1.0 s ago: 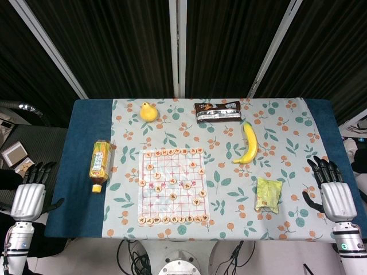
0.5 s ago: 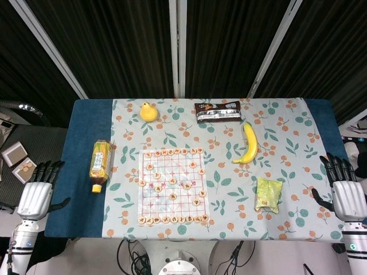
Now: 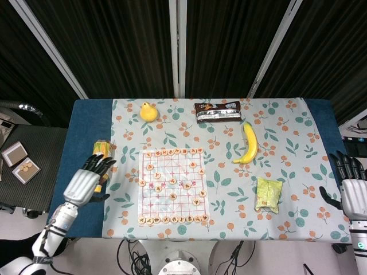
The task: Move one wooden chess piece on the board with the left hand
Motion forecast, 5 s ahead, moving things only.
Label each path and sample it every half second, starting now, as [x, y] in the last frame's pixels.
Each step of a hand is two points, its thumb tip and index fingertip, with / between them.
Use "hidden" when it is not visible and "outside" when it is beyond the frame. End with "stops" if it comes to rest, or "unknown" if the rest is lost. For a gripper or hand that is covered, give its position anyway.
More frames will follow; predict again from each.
left robot hand: [110, 195]/[116, 161] [154, 193]/[167, 164] [171, 195]/[183, 170] [183, 195]/[192, 174] [187, 192]/[193, 176] [185, 188]/[189, 177] [185, 187]/[186, 180] [182, 184]/[183, 176] [178, 181]/[185, 165] [139, 176]/[142, 150] [88, 177]/[83, 144]
right robot hand: [321, 187]/[330, 154] [330, 184]/[343, 151] [341, 184]/[355, 152] [348, 185]/[363, 153] [353, 186]/[366, 154] [352, 186]/[366, 154] [349, 186]/[365, 155] [349, 186]/[365, 155] [348, 187]/[364, 155] [337, 188]/[351, 156] [324, 191]/[335, 158]

